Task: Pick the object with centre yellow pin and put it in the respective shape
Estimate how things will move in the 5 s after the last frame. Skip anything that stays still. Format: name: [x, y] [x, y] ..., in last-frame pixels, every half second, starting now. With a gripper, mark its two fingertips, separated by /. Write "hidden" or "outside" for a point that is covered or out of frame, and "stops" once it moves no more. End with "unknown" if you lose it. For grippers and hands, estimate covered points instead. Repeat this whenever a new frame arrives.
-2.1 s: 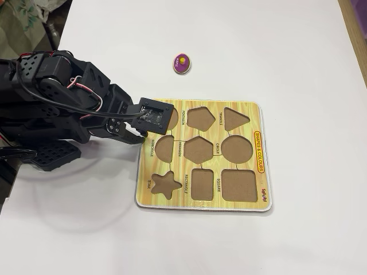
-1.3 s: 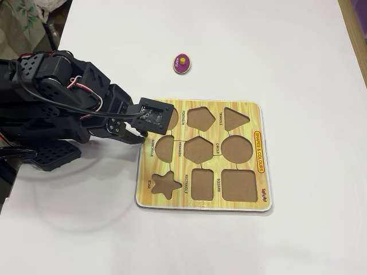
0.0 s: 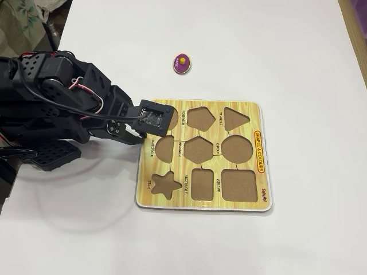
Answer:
gripper: [144, 141]/[143, 143] [128, 140]/[127, 142] [149, 128]/[148, 130] [161, 99]/[161, 101] [166, 78]/[165, 81] [171, 61]/[171, 63] [177, 58]/[177, 60] [180, 60]/[180, 62] [179, 58]/[179, 59] [179, 58]/[180, 64] [182, 62]/[183, 68]

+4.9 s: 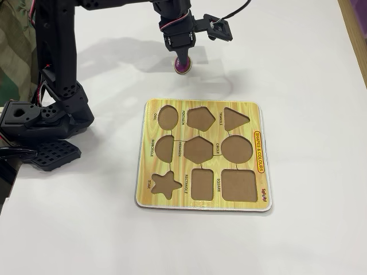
purple oval piece with yellow pin: [183, 64] [183, 64] [182, 63] [181, 66] [179, 70] [175, 75] [166, 83] [169, 93] [172, 104] [171, 111] [165, 115]
gripper: [182, 62]/[183, 68] [182, 62]/[183, 68] [182, 61]/[183, 65] [180, 65]/[180, 68] [179, 69]/[179, 73] [174, 75]/[174, 78] [163, 83]/[162, 87] [168, 93]/[168, 97] [172, 106]/[173, 111] [167, 112]/[167, 116] [163, 114]/[164, 117]

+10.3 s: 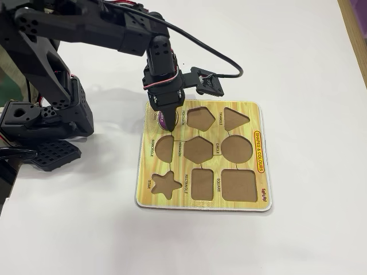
gripper: [165, 115]/[169, 131] [181, 97]/[185, 114] [188, 82]/[189, 102] [177, 96]/[174, 117] [170, 114]/[164, 136] [167, 128]/[161, 149] [154, 136]/[148, 155] [148, 137]/[141, 156] stops

